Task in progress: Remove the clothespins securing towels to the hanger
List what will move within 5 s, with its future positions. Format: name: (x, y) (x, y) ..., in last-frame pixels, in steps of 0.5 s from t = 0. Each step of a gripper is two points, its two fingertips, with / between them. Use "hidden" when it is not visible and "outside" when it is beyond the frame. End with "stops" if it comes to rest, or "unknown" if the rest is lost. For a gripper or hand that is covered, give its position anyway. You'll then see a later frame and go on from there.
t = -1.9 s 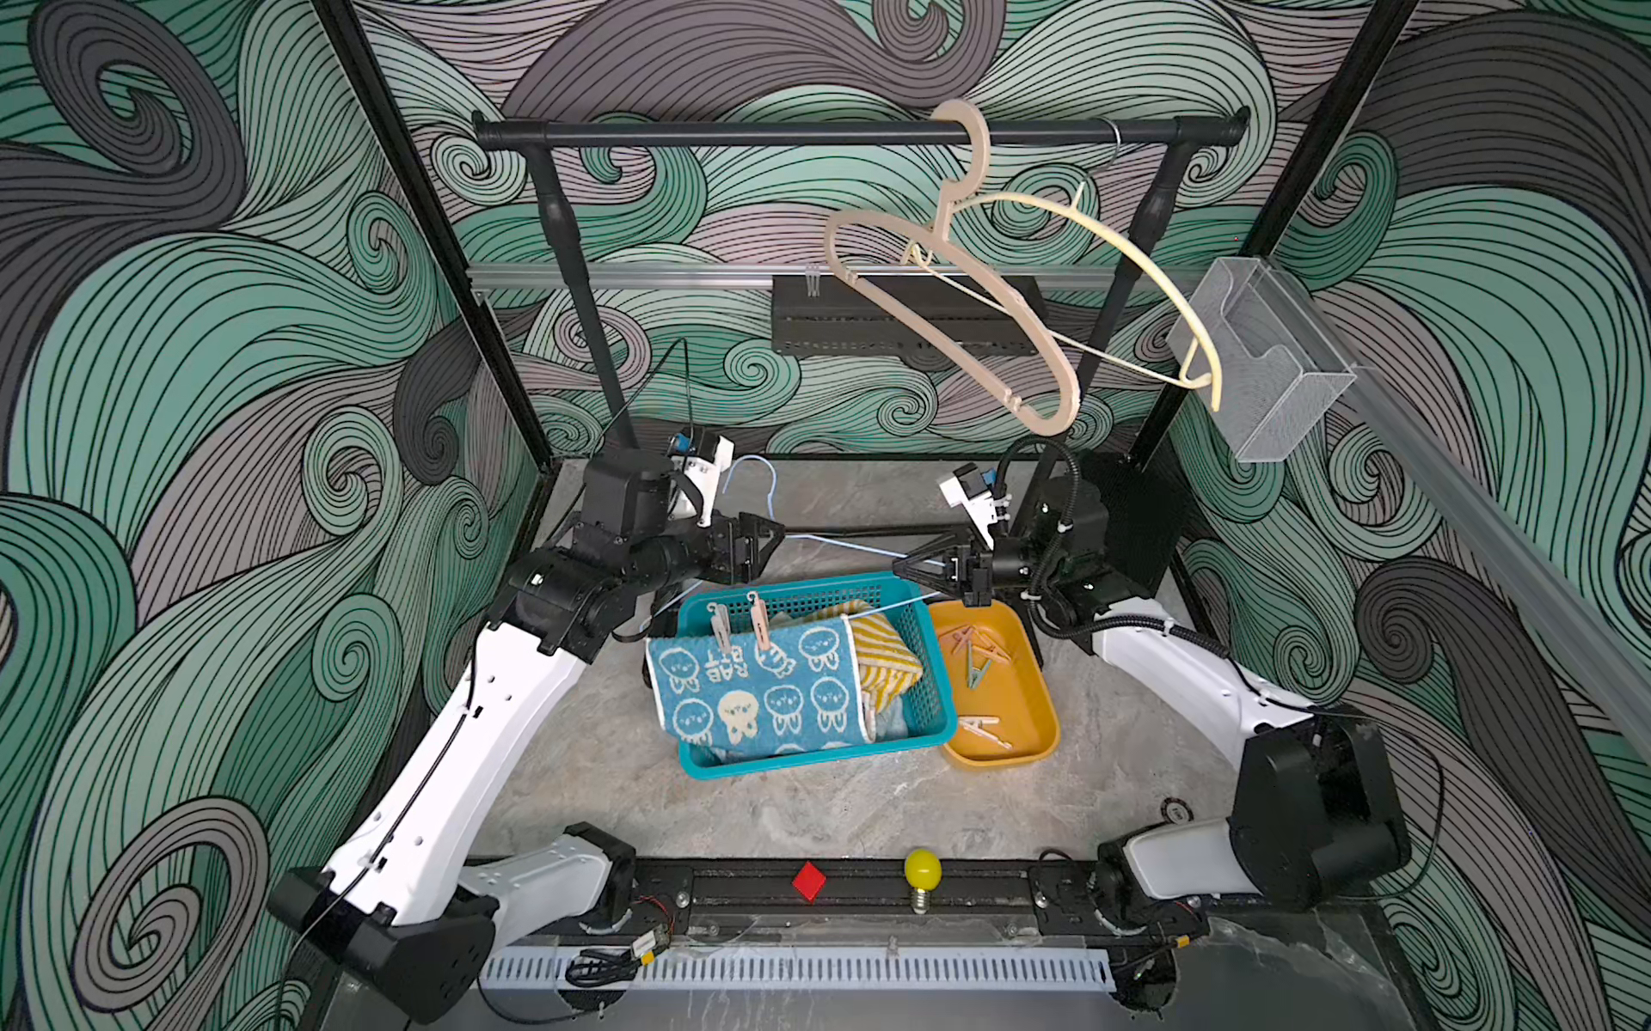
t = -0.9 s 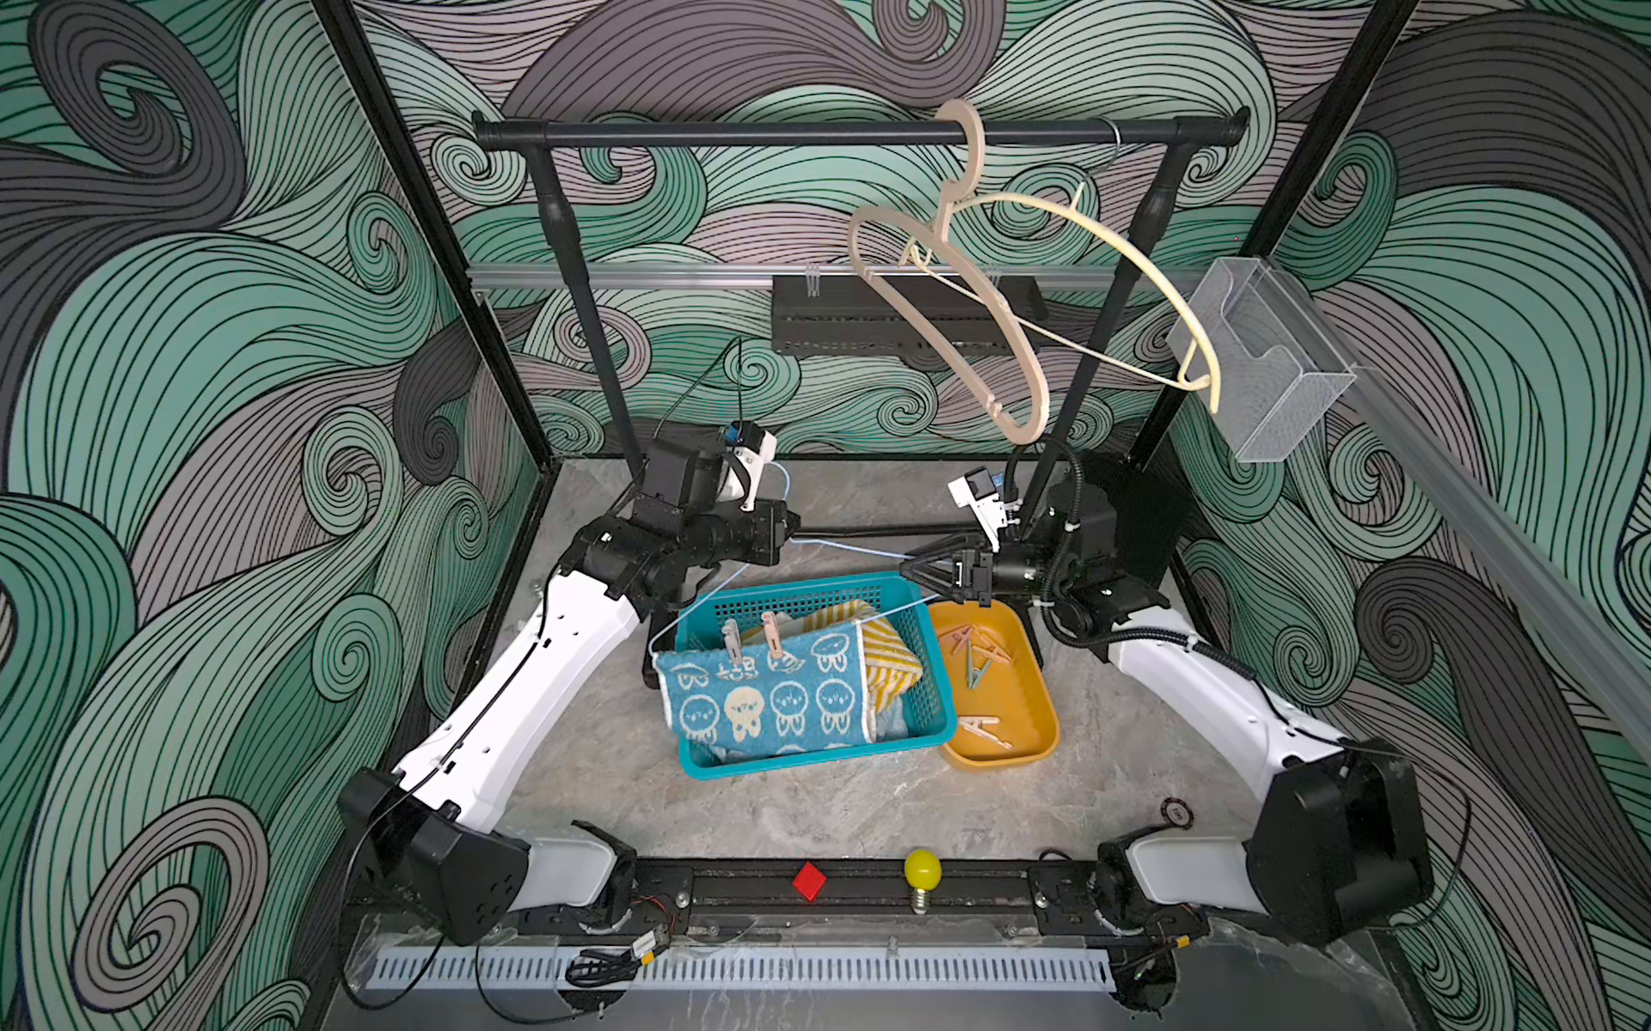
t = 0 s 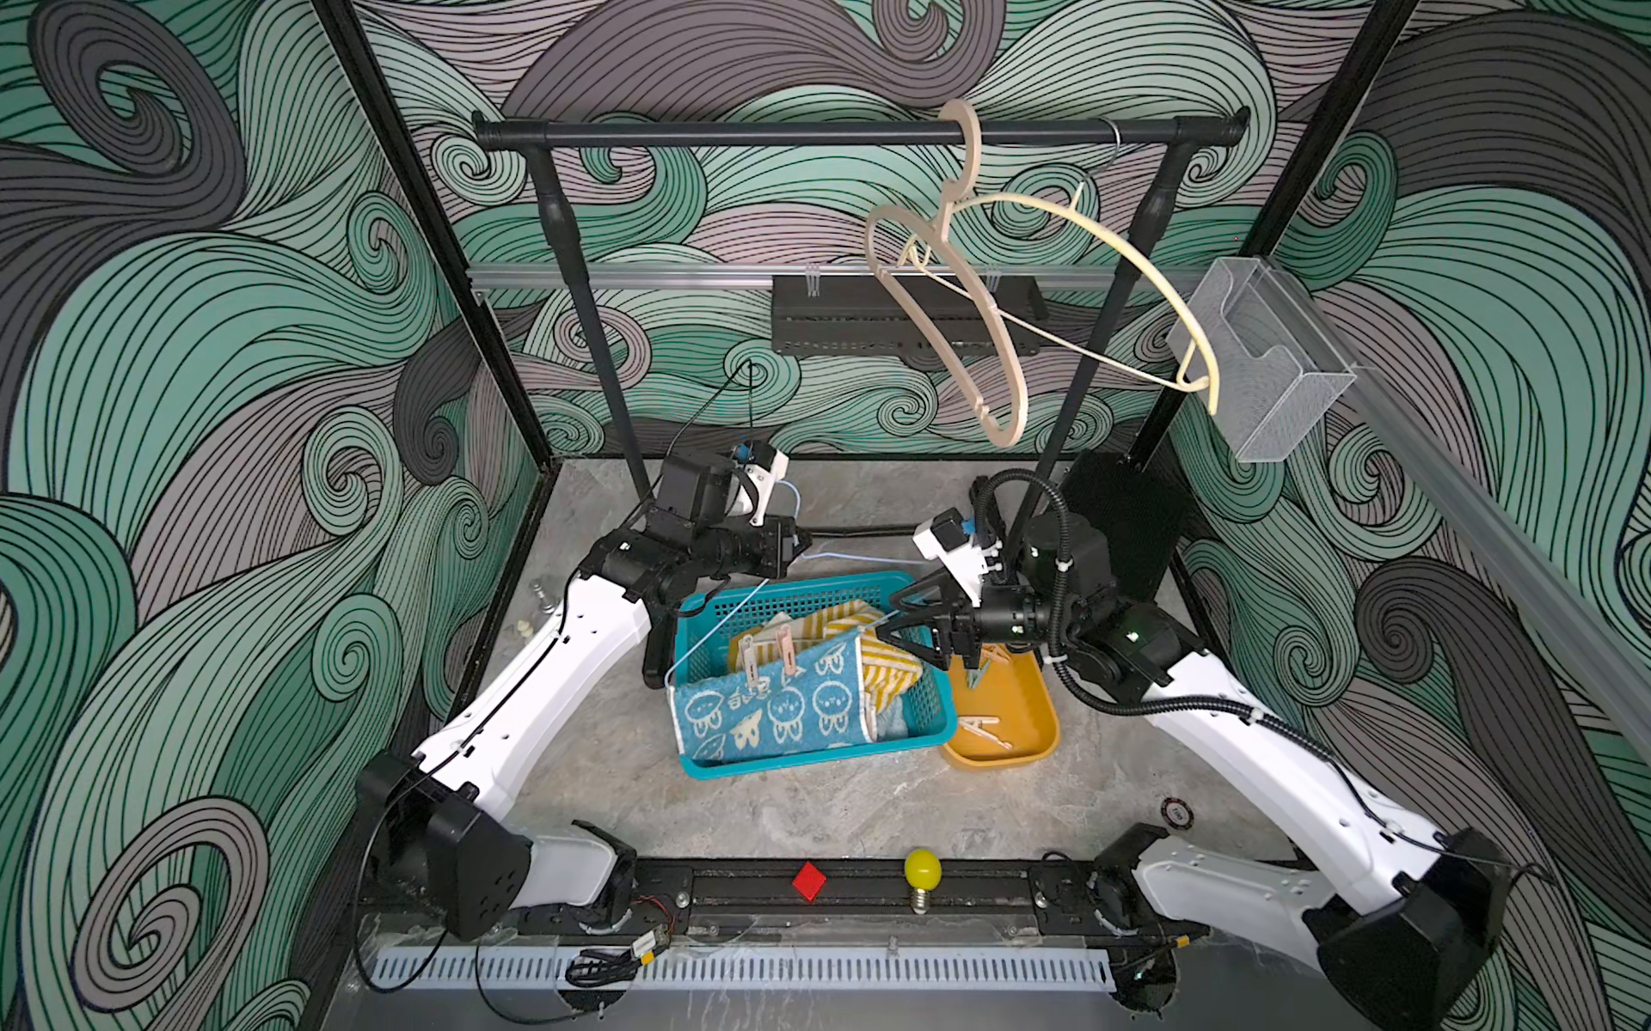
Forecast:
robot's left gripper: (808, 541)/(809, 541) (827, 543)/(828, 543) (820, 541)/(820, 541) (817, 546)/(818, 546) (808, 548)/(809, 548) (813, 557)/(814, 557) (828, 566)/(829, 567) stops
robot's right gripper: (878, 631)/(889, 603) (836, 655)/(844, 630) (809, 672)/(817, 638) (777, 671)/(786, 635) (770, 672)/(781, 634) (773, 677)/(786, 639) (782, 700)/(791, 659) (779, 699)/(786, 664) (779, 698)/(784, 676) stops

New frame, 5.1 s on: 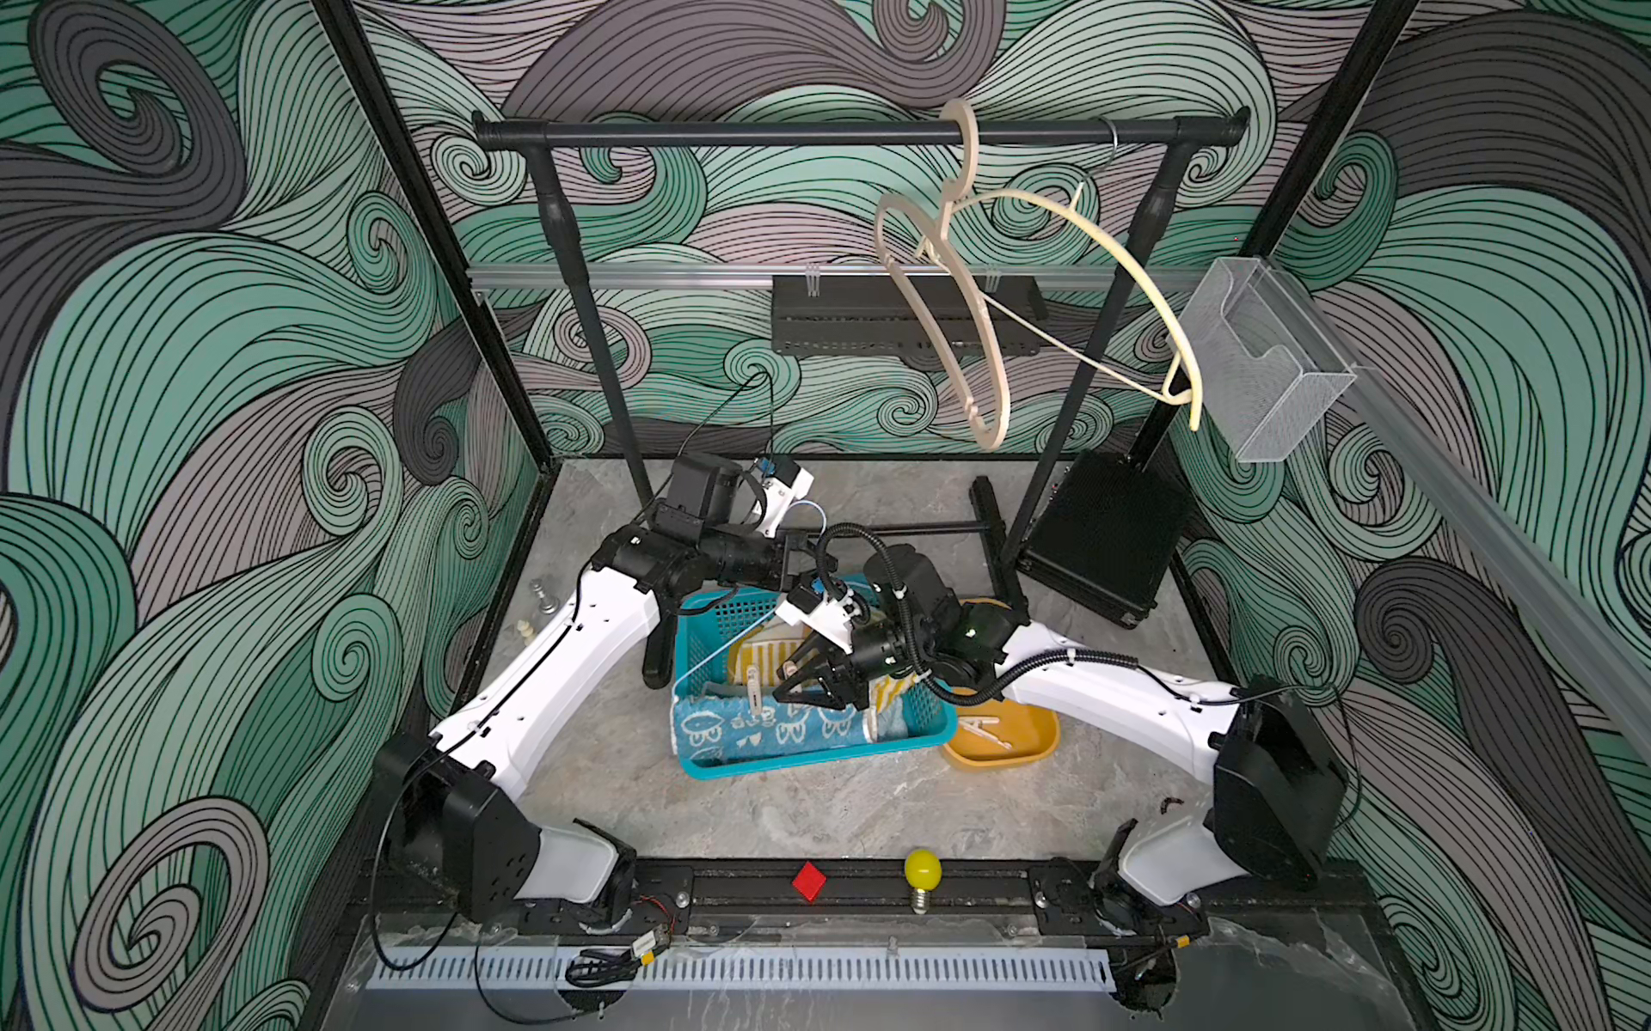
pink clothespin: (784, 680) (783, 679) (785, 667) (796, 644) (823, 629) (893, 610) (973, 610) (1000, 648) (998, 680) (998, 686) (998, 693)
robot's left gripper: (835, 568)/(836, 568) (836, 568)/(836, 568) (833, 561)/(833, 561) (831, 563)/(832, 563) (814, 561)/(815, 561) (798, 563)/(799, 563) stops
robot's right gripper: (776, 695)/(779, 677) (776, 690)/(778, 680) (779, 674)/(782, 663) (788, 651)/(792, 641) (820, 633)/(826, 623) (881, 609)/(889, 601) (987, 594)/(998, 590) (1000, 647)/(1012, 647) (997, 671)/(1009, 672) (999, 675)/(1028, 681) (980, 640)/(1021, 645)

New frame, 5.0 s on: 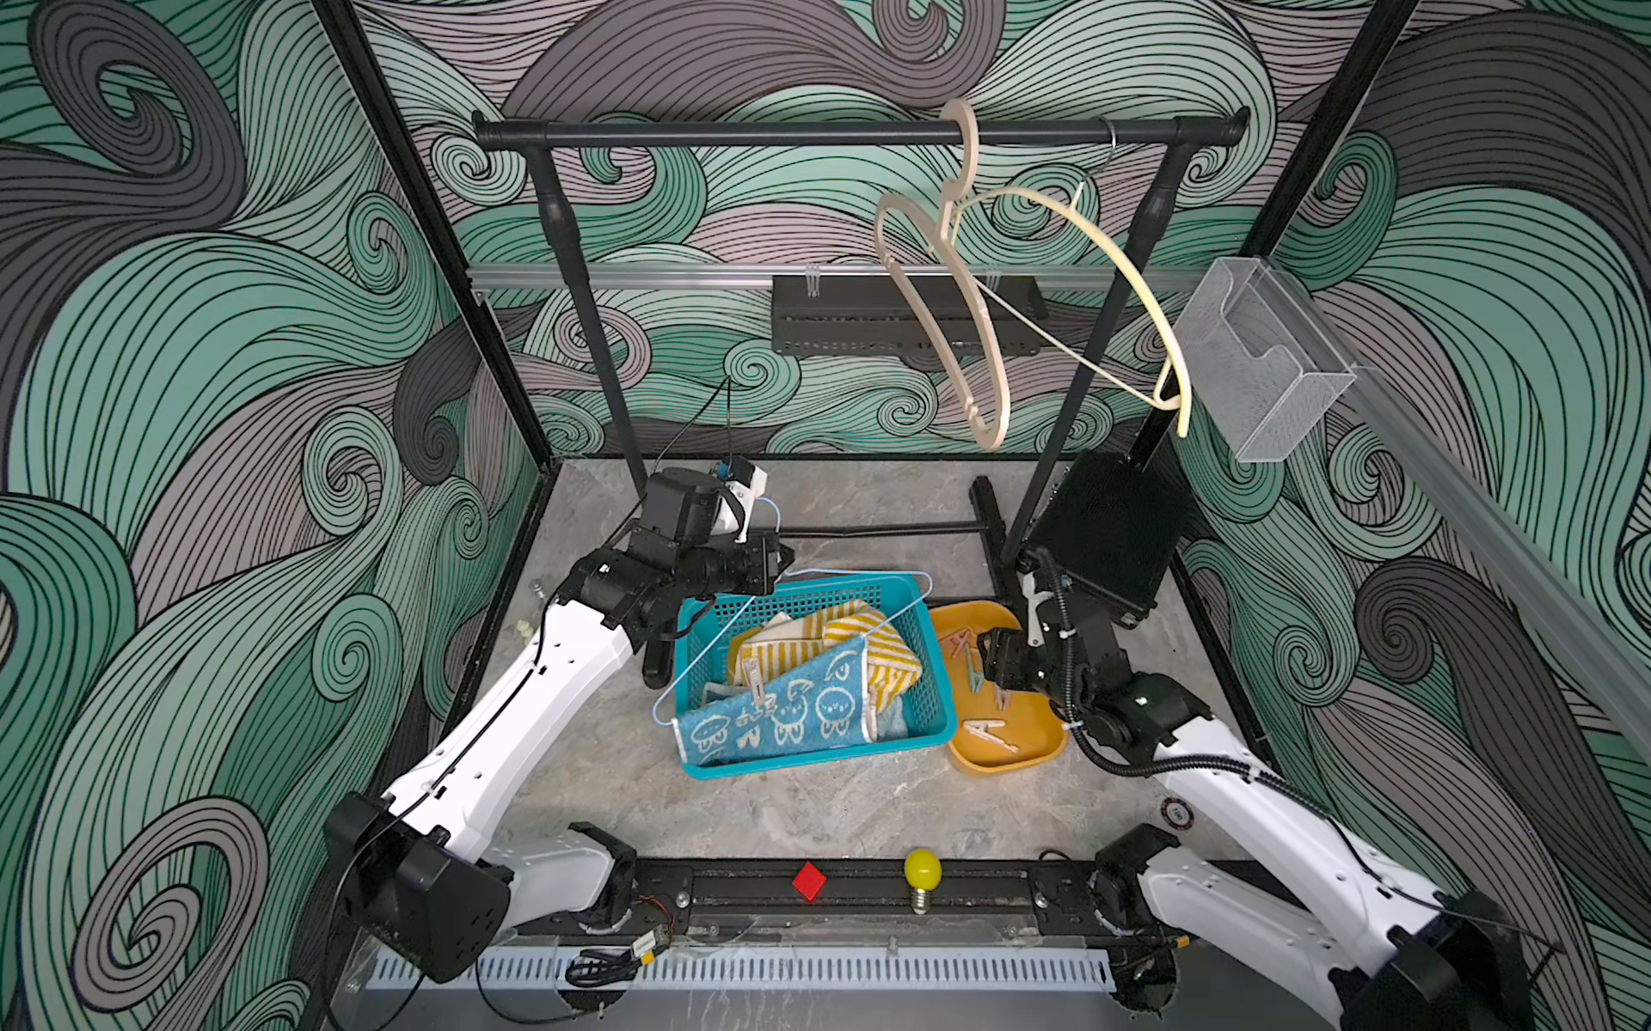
robot's right gripper: (980, 640)/(1021, 645) (934, 634)/(959, 614) (867, 673)/(879, 635) (810, 695)/(816, 653) (774, 701)/(777, 661) (763, 708)/(767, 667) (756, 703)/(764, 658) (754, 704)/(762, 659) (759, 712)/(768, 665) (757, 717)/(761, 664) (754, 727)/(755, 673)

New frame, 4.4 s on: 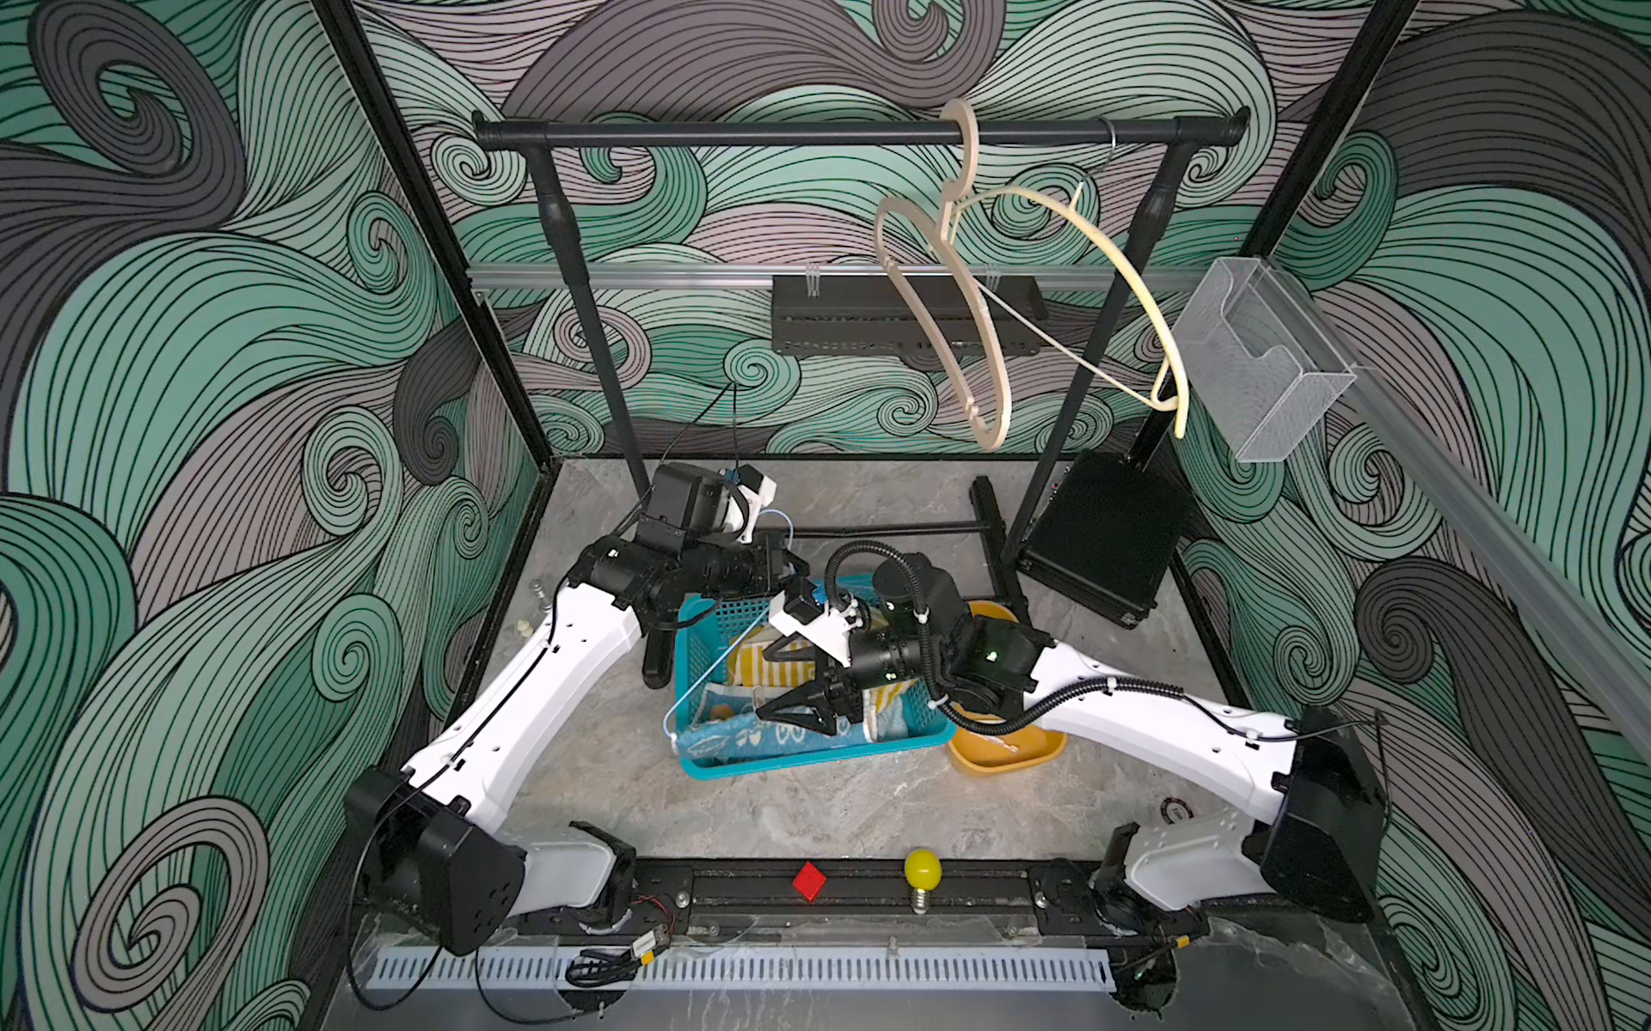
beige clothespin: (756, 706) (752, 705) (749, 705) (746, 704) (739, 704) (734, 702) (731, 696) (732, 681) (755, 656) (854, 613) (946, 600)
robot's right gripper: (759, 713)/(764, 660) (755, 725)/(757, 671) (743, 725)/(745, 679) (737, 720)/(739, 678) (733, 725)/(736, 689) (730, 706)/(731, 700) (729, 703)/(731, 695) (731, 686)/(732, 678) (738, 661)/(740, 652) (813, 611)/(817, 603) (954, 590)/(961, 586)

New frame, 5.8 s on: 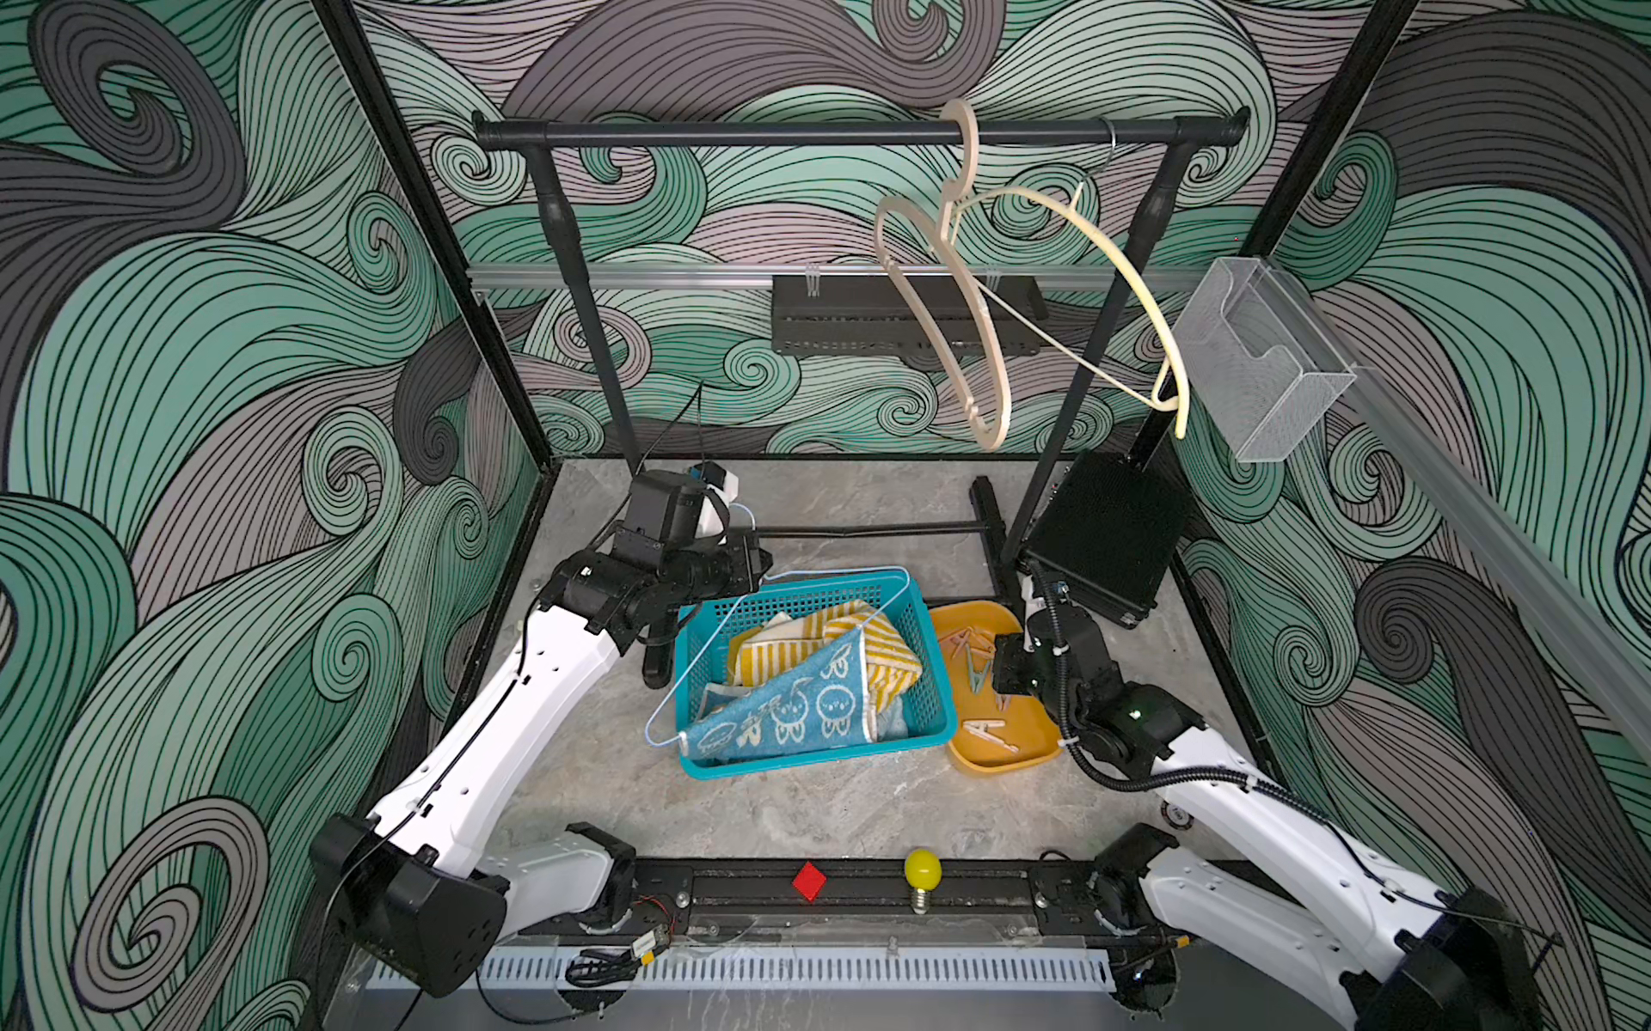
light blue wire hanger: (764, 621) (761, 624) (761, 624) (761, 624) (761, 618) (761, 607) (761, 598) (761, 595) stops
beige clothespin: (996, 660) (978, 673) (973, 678) stops
robot's left gripper: (768, 562)/(769, 561) (767, 566)/(768, 566) (766, 567)/(767, 567) (766, 567)/(766, 566) (766, 564)/(766, 564) (765, 542)/(766, 542) (766, 530)/(767, 530) (767, 526)/(769, 526) (763, 524)/(764, 524) (754, 520)/(755, 520) (750, 519)/(751, 519)
robot's right gripper: (999, 640)/(1006, 640) (983, 654)/(990, 655) (964, 658)/(985, 662) (958, 649)/(992, 656) (941, 637)/(968, 633) (887, 639)/(910, 625) (857, 645)/(880, 629) (844, 622)/(851, 617) (846, 616)/(846, 615) (862, 611)/(863, 610) (861, 616)/(861, 616)

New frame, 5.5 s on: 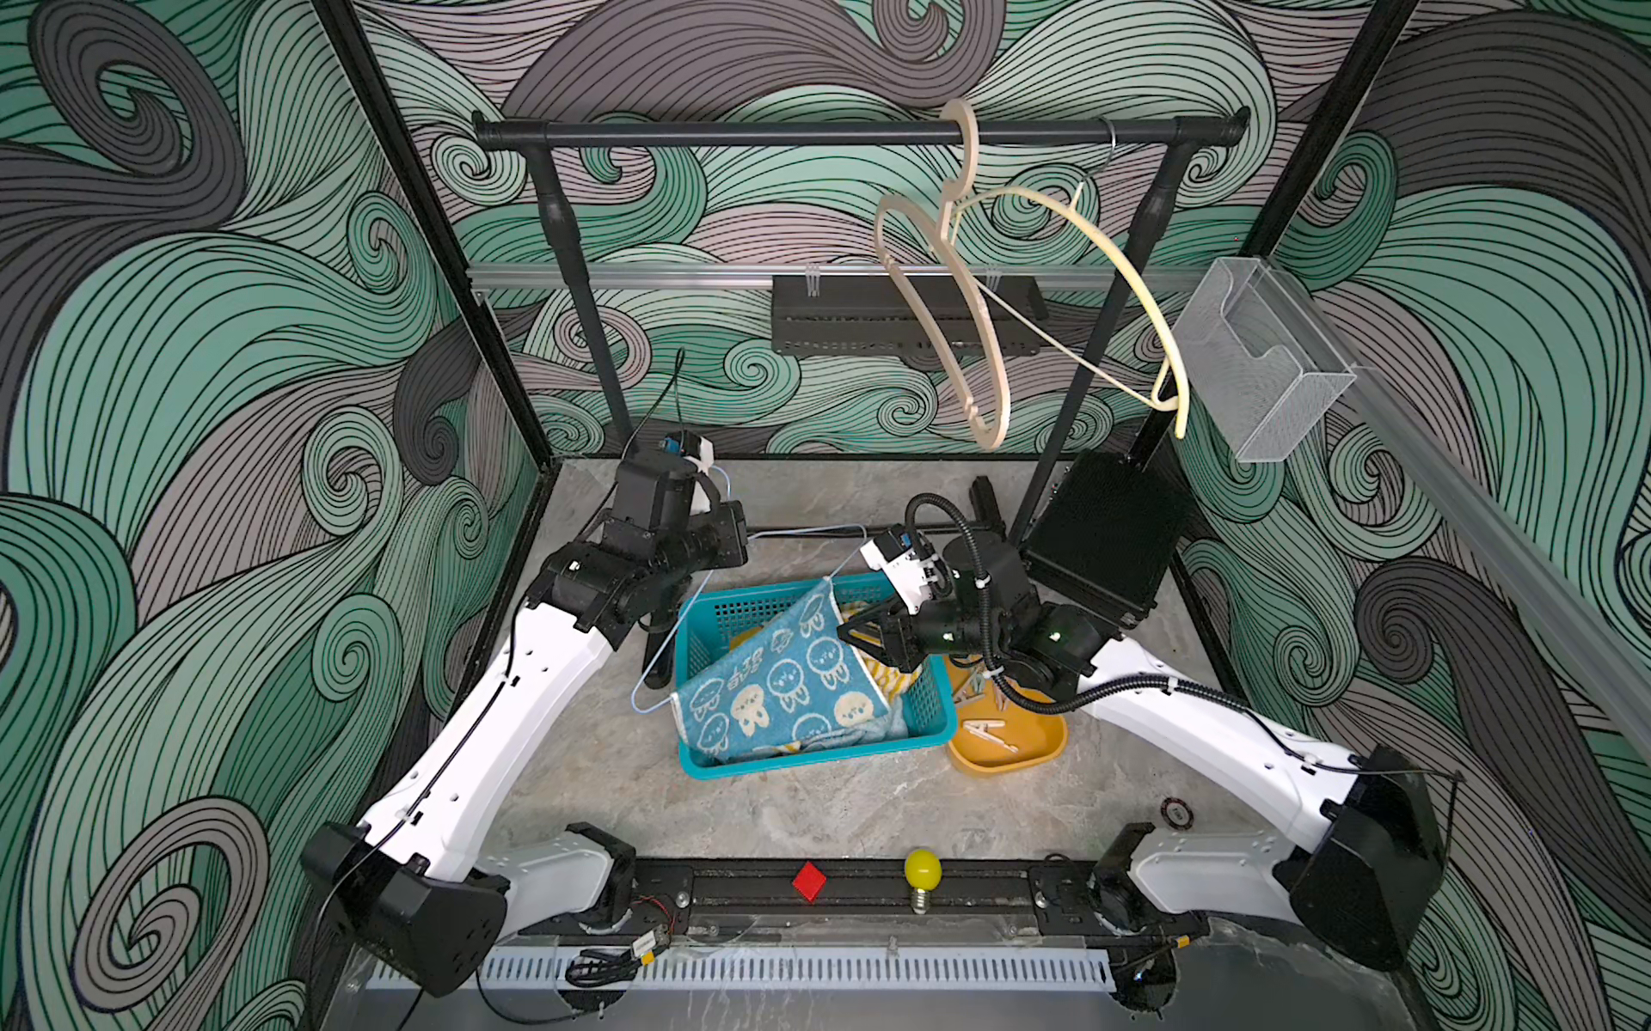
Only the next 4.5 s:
blue bunny-print towel: (784, 680) (784, 680) (784, 680) (785, 677) (791, 659) (819, 644) (856, 634) (865, 636) (842, 645) (825, 668)
robot's left gripper: (741, 522)/(742, 522) (746, 524)/(747, 524) (743, 521)/(744, 521) (741, 520)/(742, 520) (741, 526)/(743, 525) (733, 526)/(734, 526) (736, 527)/(737, 527) (743, 524)/(745, 524) (698, 515)/(699, 514) (697, 528)/(698, 528)
robot's right gripper: (839, 633)/(849, 625) (830, 622)/(846, 612) (817, 617)/(833, 609) (828, 615)/(828, 615) (853, 604)/(853, 603) (888, 588)/(889, 588) (921, 567)/(922, 566) (946, 574)/(947, 574) (896, 586)/(897, 585) (863, 628)/(871, 625)

